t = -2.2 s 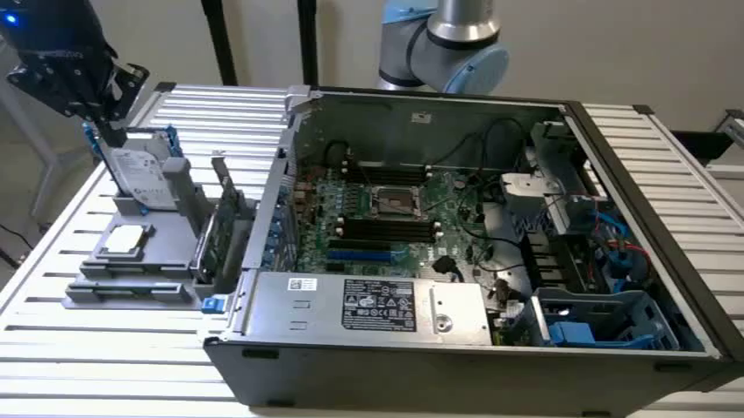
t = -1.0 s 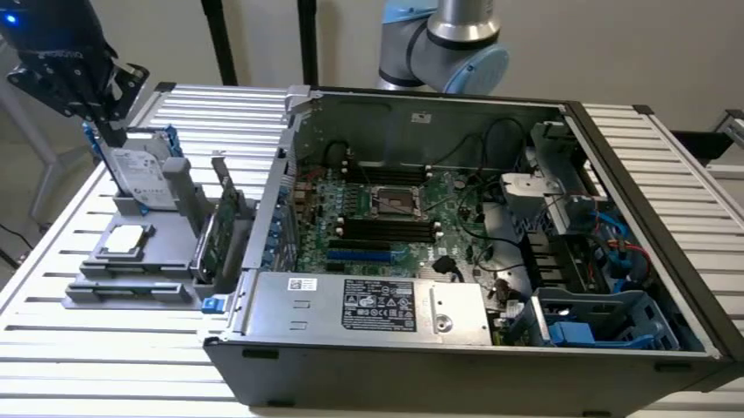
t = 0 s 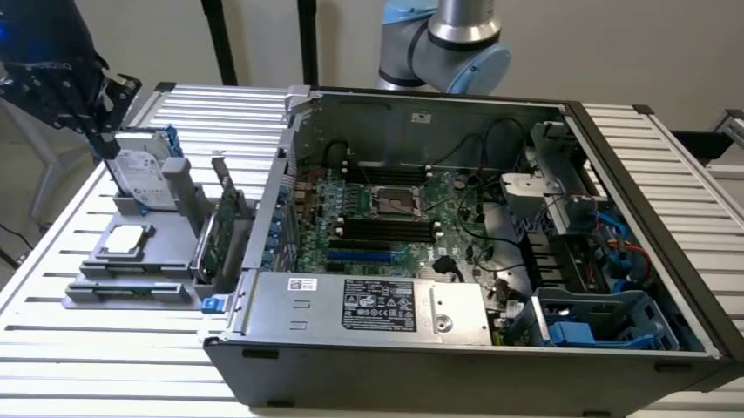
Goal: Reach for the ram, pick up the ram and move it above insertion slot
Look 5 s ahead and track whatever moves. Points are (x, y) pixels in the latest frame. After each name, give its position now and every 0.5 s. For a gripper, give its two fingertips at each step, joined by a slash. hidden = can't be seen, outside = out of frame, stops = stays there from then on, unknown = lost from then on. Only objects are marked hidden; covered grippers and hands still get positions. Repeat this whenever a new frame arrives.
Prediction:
gripper: (114, 154)/(114, 154) (107, 169)/(106, 169) (101, 186)/(100, 186) (96, 203)/(96, 203) stops

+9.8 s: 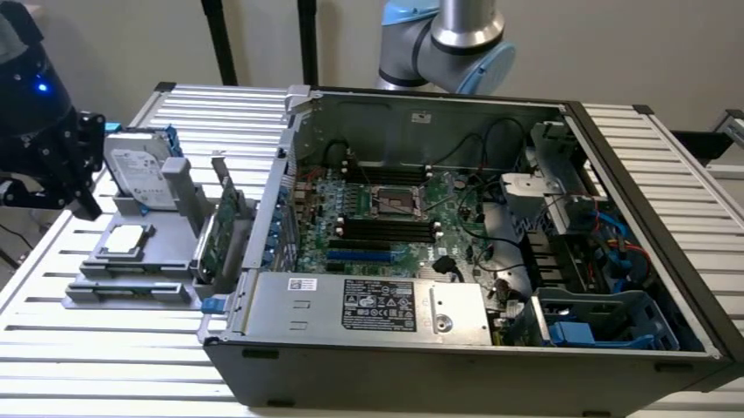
gripper: (93, 217)/(93, 217) (95, 220)/(94, 221) (96, 223)/(96, 223) (96, 224)/(96, 224) (94, 222)/(92, 226) (98, 221)/(91, 236) (102, 224)/(93, 243) (106, 229)/(97, 249) (109, 234)/(100, 254) (112, 239)/(104, 259) (115, 244)/(107, 264)

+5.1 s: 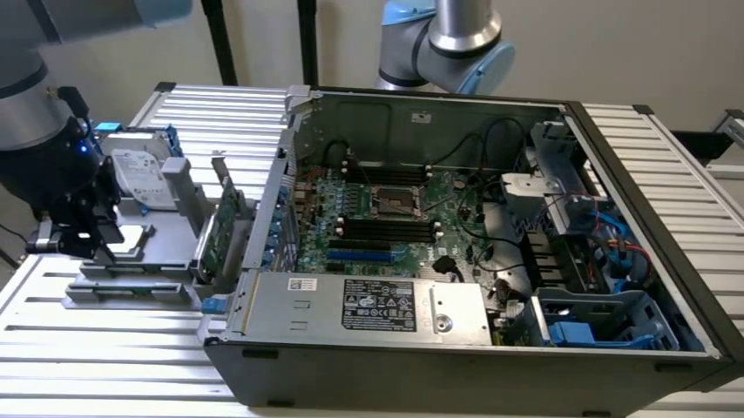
gripper: (116, 245)/(108, 265) (119, 250)/(111, 269) (122, 255)/(114, 274) (124, 260)/(117, 280) (126, 266)/(119, 285) (128, 272)/(121, 292) (131, 277)/(124, 296) (133, 281)/(127, 300) (136, 284)/(129, 304) (136, 285)/(129, 304) (134, 292)/(132, 297)

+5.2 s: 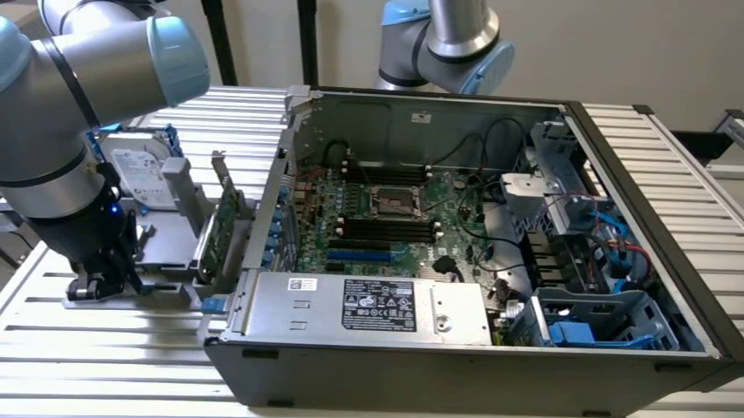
green RAM stick: (126, 291) (126, 291) (125, 291) (125, 290) (124, 289) (124, 288) (123, 287) (119, 277) (115, 268) (110, 258) (109, 247)
gripper: (133, 293)/(132, 296) (133, 293)/(133, 296) (134, 293)/(133, 296) (134, 293)/(133, 296) (134, 293)/(133, 296) (133, 293)/(132, 295) (131, 290)/(131, 292) (127, 283)/(126, 285) (120, 273)/(119, 275) (115, 261)/(114, 264) (114, 250)/(113, 252)

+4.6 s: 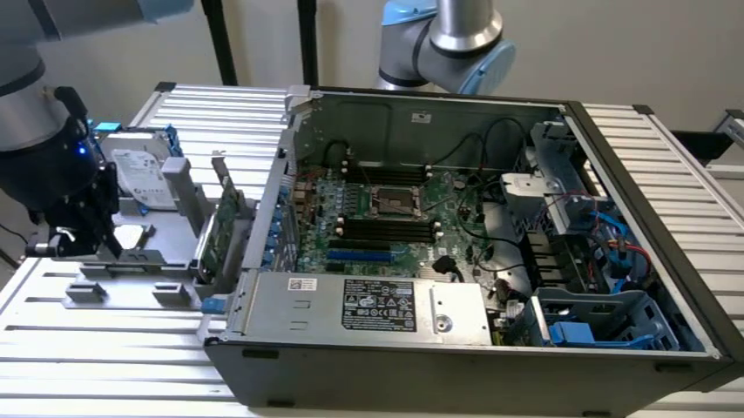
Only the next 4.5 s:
green RAM stick: (109, 257) (109, 244) (110, 231) (113, 216) (115, 198) (117, 176) (121, 163) (142, 160) (165, 158) (188, 156)
gripper: (114, 259)/(113, 262) (114, 247)/(113, 249) (118, 234)/(117, 236) (128, 220)/(126, 222) (134, 203)/(133, 205) (136, 179)/(135, 181) (141, 161)/(140, 164) (159, 157)/(158, 159) (183, 155)/(183, 158) (208, 154)/(207, 156)

